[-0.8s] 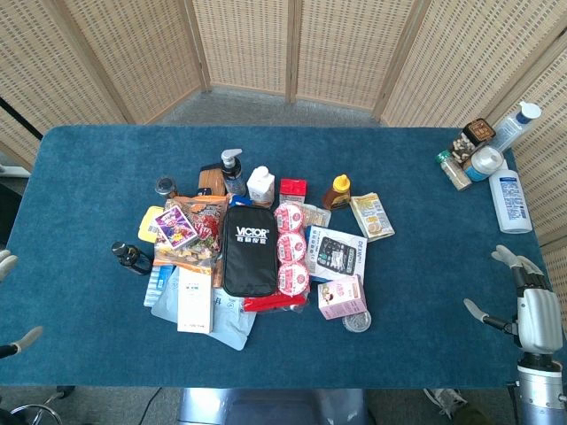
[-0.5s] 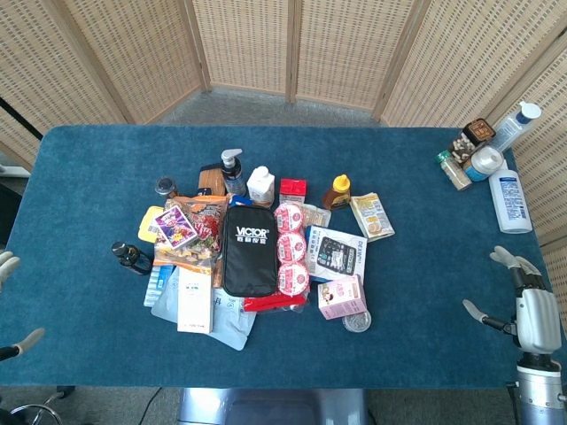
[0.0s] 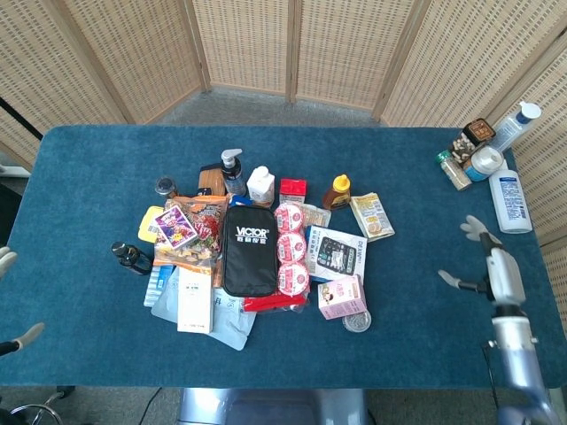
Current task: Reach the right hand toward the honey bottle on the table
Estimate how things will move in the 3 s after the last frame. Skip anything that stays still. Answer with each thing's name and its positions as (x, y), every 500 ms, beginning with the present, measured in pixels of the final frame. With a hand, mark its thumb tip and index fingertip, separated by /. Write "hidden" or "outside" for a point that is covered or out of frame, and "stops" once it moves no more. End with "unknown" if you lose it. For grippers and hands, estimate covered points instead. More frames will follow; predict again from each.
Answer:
left robot hand: (43, 324)/(16, 254) (44, 316)/(16, 247) (40, 312)/(10, 245) (36, 309)/(4, 242) stops
right robot hand: (439, 271)/(468, 216) (404, 220)/(431, 171) (370, 212)/(392, 163) (339, 205)/(358, 156) (327, 205)/(344, 161) (328, 202)/(338, 179) (338, 188)/(349, 176)

